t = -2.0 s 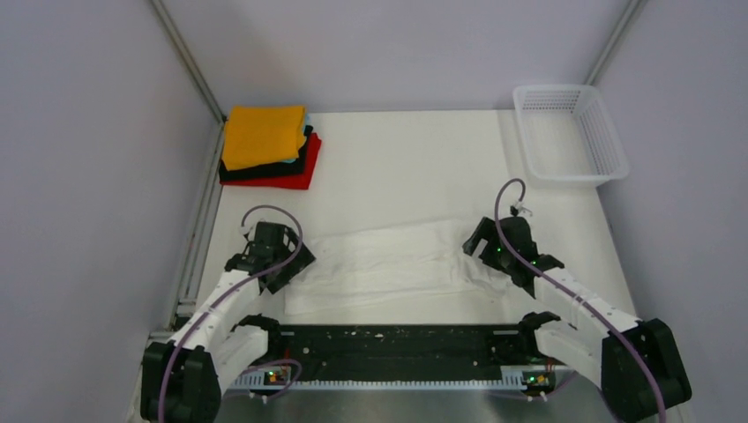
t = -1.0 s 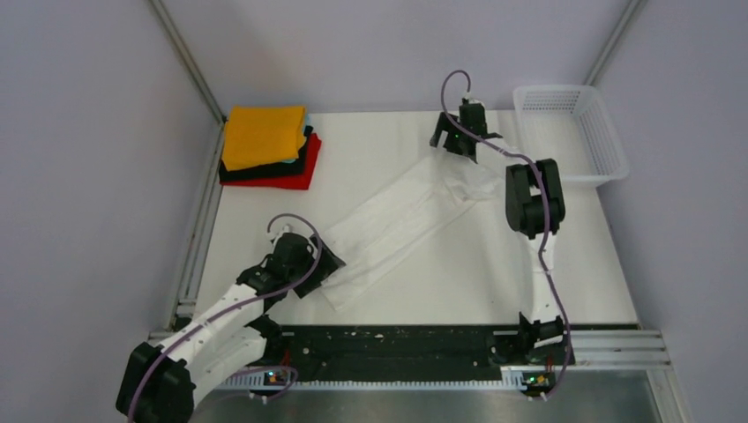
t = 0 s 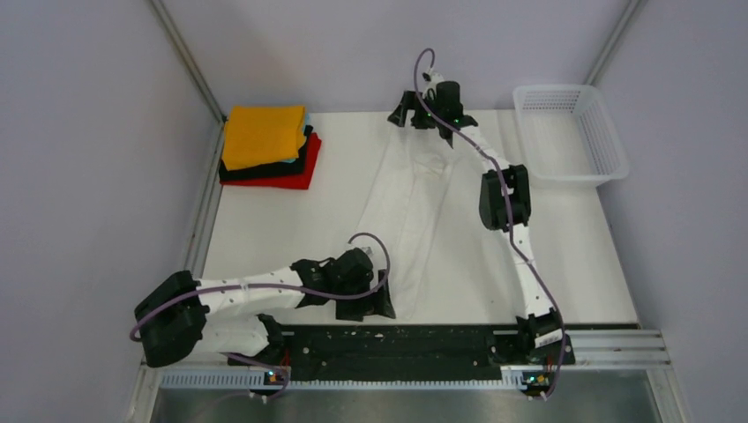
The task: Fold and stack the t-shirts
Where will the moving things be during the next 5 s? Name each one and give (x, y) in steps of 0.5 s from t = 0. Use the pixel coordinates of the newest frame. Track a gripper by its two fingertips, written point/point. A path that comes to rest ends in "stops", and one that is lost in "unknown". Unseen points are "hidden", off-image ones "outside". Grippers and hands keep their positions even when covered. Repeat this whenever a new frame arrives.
white t-shirt: (404, 211) (406, 208) (406, 208) (406, 208) (406, 208) (404, 213) (402, 216) (404, 204) (405, 193) stops
robot's left gripper: (363, 318)/(394, 314) (319, 287)/(350, 276) (336, 288)/(347, 284) (342, 290)/(342, 290) (343, 291)/(343, 291) (341, 298)/(341, 298) (342, 297)/(342, 297) (363, 233)/(363, 233) (371, 188)/(371, 188) (377, 178)/(377, 178) (381, 182)/(381, 182)
robot's right gripper: (386, 120)/(407, 120) (398, 134)/(427, 127) (399, 248)/(426, 237) (386, 300)/(399, 283) (394, 328)/(402, 313) (401, 318)/(401, 318) (401, 321)/(402, 321) (413, 251)/(414, 251) (434, 211)/(434, 210) (434, 201)/(434, 201) (438, 197)/(439, 197)

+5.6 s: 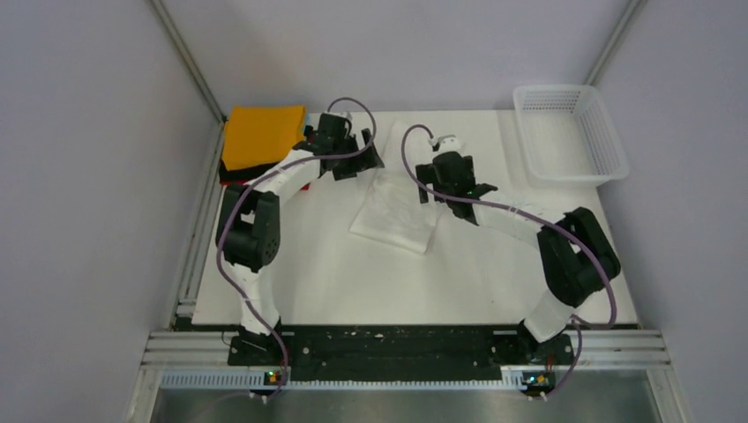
white t-shirt: (407, 188) (407, 188) (407, 188) (407, 188) (407, 188) (392, 216) (376, 248) (377, 246) (387, 240) (391, 242) (396, 242)
robot's left gripper: (357, 175)/(383, 165) (338, 234)/(363, 225) (357, 227)/(360, 225) (360, 227)/(360, 227) (358, 227)/(358, 227) (329, 239)/(329, 239) (308, 243)/(308, 243) (328, 213)/(328, 213) (356, 189)/(356, 189) (354, 195)/(372, 187) (357, 201)/(383, 192)
robot's right gripper: (426, 188)/(458, 182) (404, 226)/(428, 212) (400, 254)/(415, 236) (407, 256)/(418, 242) (419, 251)/(420, 250) (389, 276)/(389, 275) (369, 295)/(370, 294) (401, 253)/(402, 253) (434, 224)/(435, 224) (439, 228)/(453, 227) (419, 224)/(441, 220)

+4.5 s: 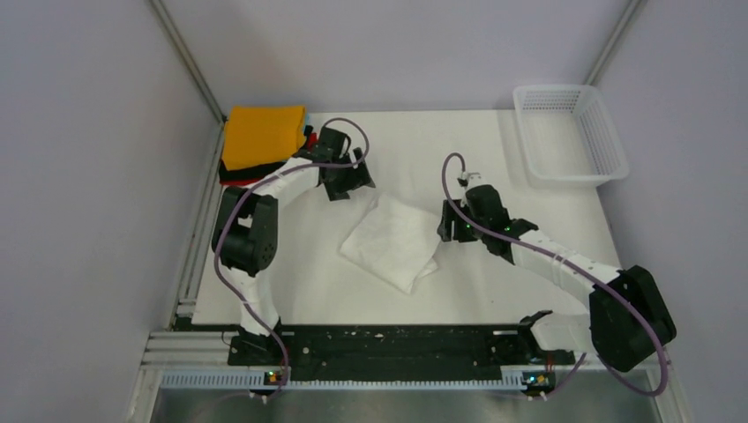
white t-shirt: (392, 242) (396, 242) (401, 242) (407, 242) (407, 242) (399, 234) (367, 201) (334, 168) (305, 136) (291, 129) (278, 121)
robot's left gripper: (350, 196)/(373, 185) (360, 206)/(387, 197) (367, 239)/(393, 229) (375, 248)/(404, 238) (349, 233)/(376, 224) (375, 232)/(383, 231) (359, 206)/(360, 206) (316, 156)/(316, 156) (295, 107)/(295, 108) (282, 84)/(283, 84) (260, 74)/(261, 74)
robot's right gripper: (439, 229)/(459, 227) (417, 226)/(438, 222) (413, 226)/(437, 226) (410, 206)/(433, 203) (456, 199)/(487, 202) (474, 210)/(508, 216) (478, 210)/(513, 217) (483, 213)/(518, 220) (490, 217)/(526, 224) stops

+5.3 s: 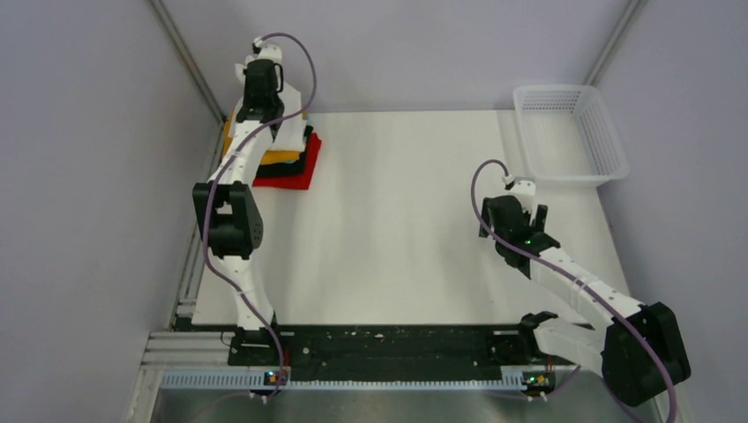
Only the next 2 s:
white t-shirt: (269, 116) (263, 123) (258, 130) stops
robot's left gripper: (249, 92)/(249, 92) (218, 107)/(247, 105) (240, 107)/(270, 101) (281, 129)/(307, 123) (303, 151)/(329, 145)

